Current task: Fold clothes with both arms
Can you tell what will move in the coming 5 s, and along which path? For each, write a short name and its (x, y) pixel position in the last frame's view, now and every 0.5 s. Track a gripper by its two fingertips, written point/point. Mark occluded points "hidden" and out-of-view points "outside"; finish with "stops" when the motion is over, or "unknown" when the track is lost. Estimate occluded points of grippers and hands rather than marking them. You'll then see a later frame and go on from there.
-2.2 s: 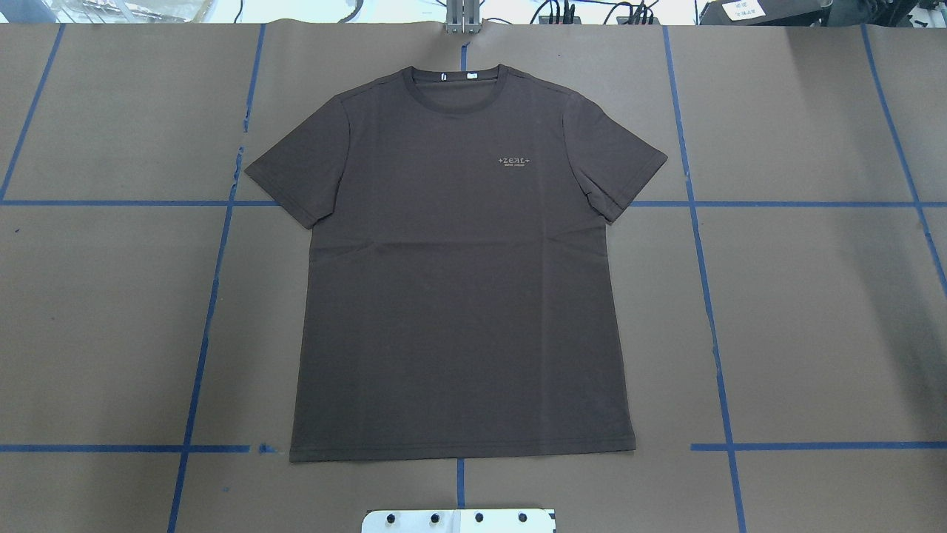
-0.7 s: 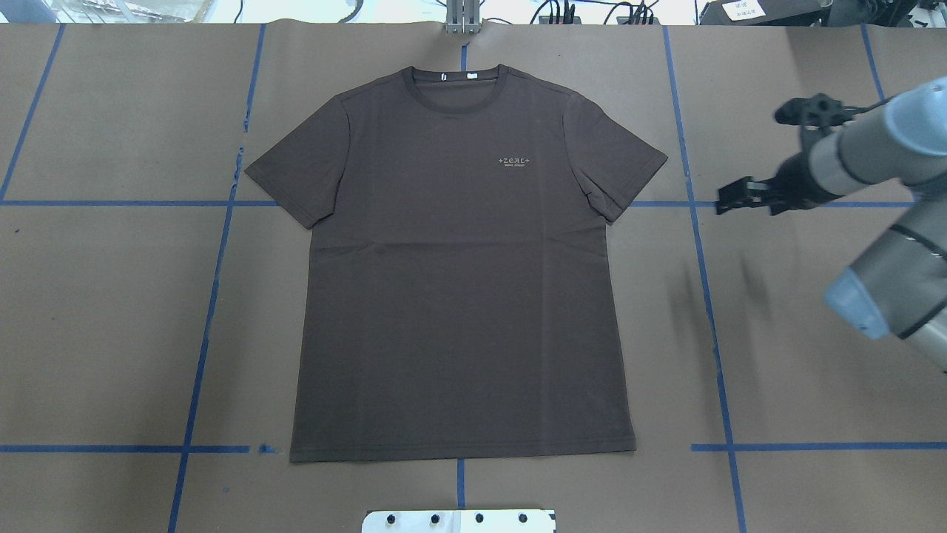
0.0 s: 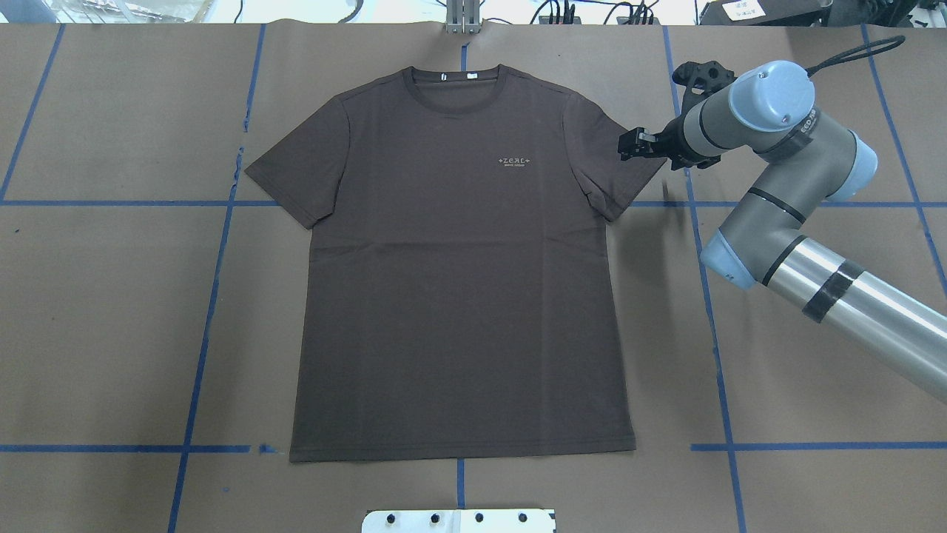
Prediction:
robot's left gripper: outside outside outside outside outside outside outside outside outside (138, 143)/(190, 132) (205, 165)/(254, 154)
robot's right gripper: (625, 157)/(670, 165) (635, 156)/(673, 164) (643, 158)/(673, 163) (650, 159)/(664, 161) (647, 156)/(648, 156) (591, 139)/(592, 139) (547, 141)/(547, 141) (514, 142)/(536, 148) (506, 164)/(556, 178) (542, 201)/(592, 217) (561, 211)/(611, 228)

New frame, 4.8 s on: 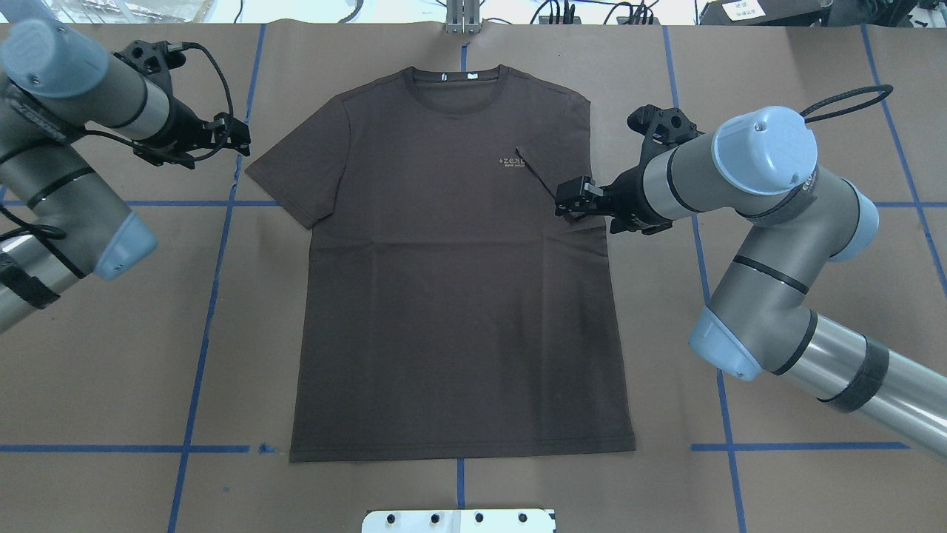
robot's left gripper: (197, 165)/(247, 154) (218, 168)/(265, 158) (232, 177)/(277, 168) (238, 178)/(277, 170) (244, 178)/(272, 173) (247, 177)/(268, 173) (276, 166)/(277, 166) (310, 155)/(311, 154) (362, 170)/(363, 170) (375, 171)/(381, 168) (380, 190)/(418, 171)

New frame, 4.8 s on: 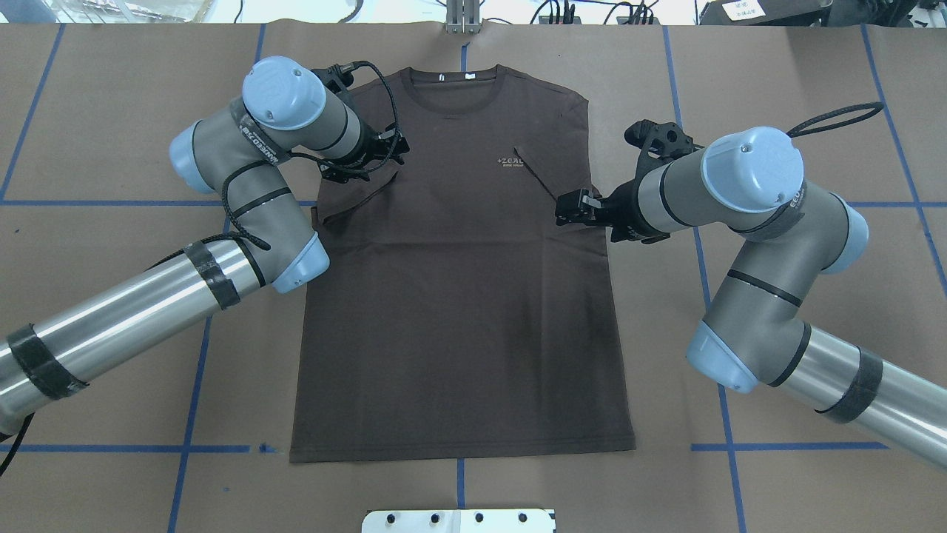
robot's left gripper: (373, 179)/(402, 164) (394, 227)/(437, 204) (356, 274)/(401, 253) (358, 292)/(404, 270) (357, 292)/(402, 271) (356, 293)/(402, 271) (356, 293)/(402, 272) (333, 307)/(379, 284) (296, 393)/(341, 368) (291, 444)/(337, 421) (288, 468)/(330, 446)
robot's right gripper: (560, 221)/(610, 236) (548, 237)/(598, 254) (565, 333)/(616, 352) (578, 426)/(632, 447) (597, 443)/(642, 461) (604, 444)/(643, 459) (622, 444)/(628, 446) (626, 433)/(627, 434) stops

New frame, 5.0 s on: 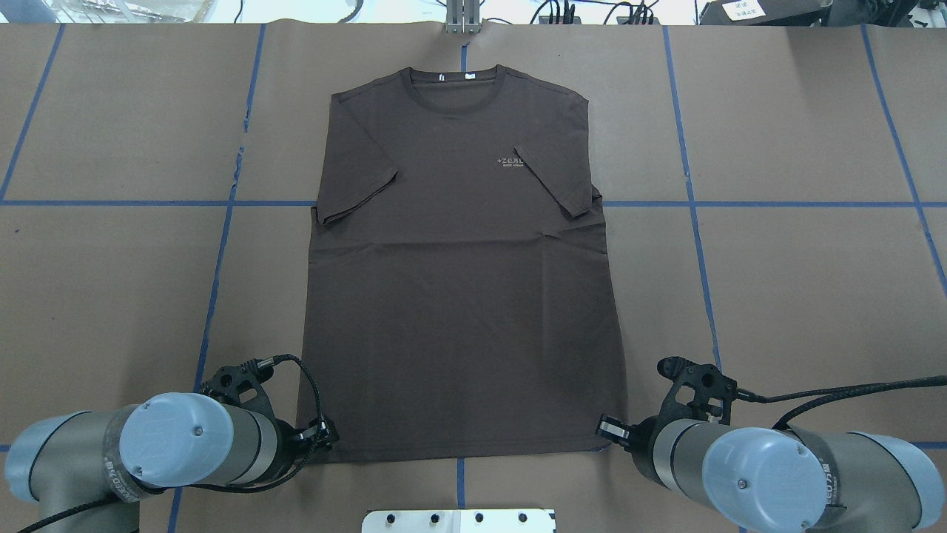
dark brown t-shirt: (460, 269) (460, 269) (460, 269) (461, 271) (480, 310) (483, 306) (482, 269) (482, 236) (482, 217) (482, 209) (482, 207)
robot's left gripper: (288, 468)/(330, 446) (290, 467)/(324, 450) (292, 464)/(308, 456) (303, 461)/(304, 460) (304, 469)/(305, 468) (305, 470)/(307, 470) (337, 351)/(338, 351) (331, 240)/(332, 240) (336, 161)/(337, 161) (348, 132)/(349, 131) (341, 138)/(342, 137)
robot's right gripper: (619, 436)/(621, 437) (619, 436)/(621, 437) (619, 436)/(621, 436) (619, 437)/(621, 437) (645, 506)/(646, 506) (653, 462)/(654, 463) (643, 364)/(644, 365) (645, 244)/(646, 245) (615, 177)/(617, 177) (617, 160)/(618, 160) (625, 153)/(626, 153)

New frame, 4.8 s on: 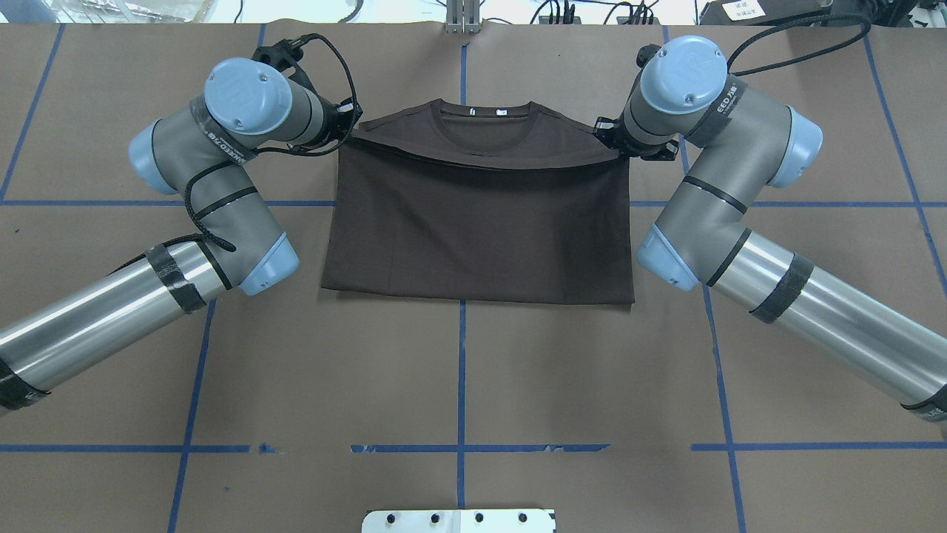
robot's left gripper: (344, 136)/(344, 135) (337, 141)/(344, 137) (335, 141)/(354, 129) (328, 161)/(352, 145) stops
robot's right gripper: (623, 155)/(624, 155) (627, 151)/(628, 152) (607, 145)/(630, 153) (610, 208)/(645, 224) (600, 255)/(635, 277) (611, 267)/(646, 290) (611, 286)/(645, 309) (615, 299)/(647, 320) (619, 301)/(644, 317) (629, 307)/(629, 307) (634, 308)/(634, 308)

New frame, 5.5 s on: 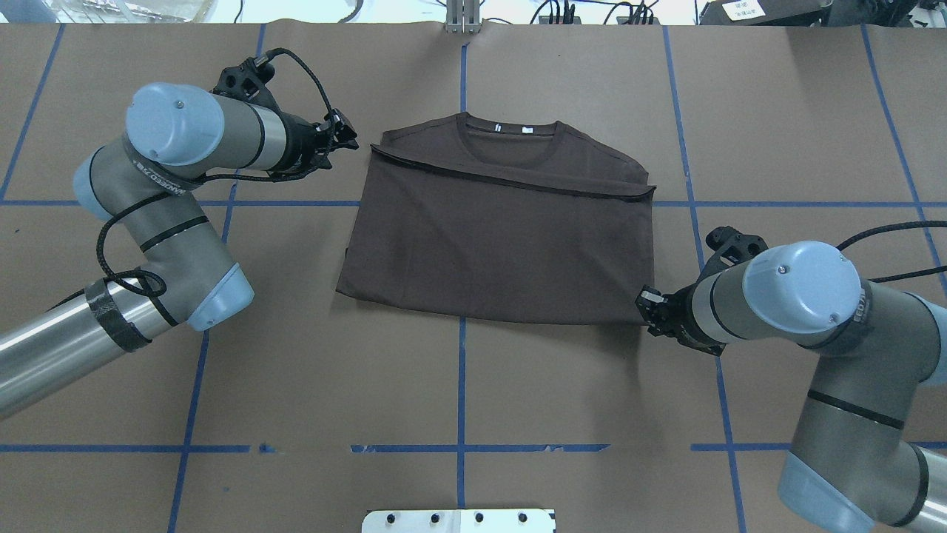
dark brown t-shirt: (502, 227) (529, 291) (556, 354) (564, 381) (564, 381) (564, 381) (564, 381) (563, 380) (560, 378) (552, 374) (530, 363)
robot's left gripper: (332, 164)/(356, 146) (350, 185)/(373, 165) (356, 194)/(379, 175) (380, 213)/(405, 194) (384, 296)/(409, 274) (360, 342)/(385, 320) (363, 368)/(389, 346) (373, 379)/(396, 359) (387, 369)/(387, 369) (373, 351)/(374, 351) (361, 266)/(362, 266)
robot's right gripper: (653, 329)/(653, 329) (655, 432)/(655, 432) outside outside (613, 412)/(672, 454) (600, 365)/(655, 408) (599, 361)/(653, 403) (600, 361)/(654, 402) (600, 362)/(653, 403) (597, 360)/(650, 401) (591, 351)/(643, 393)

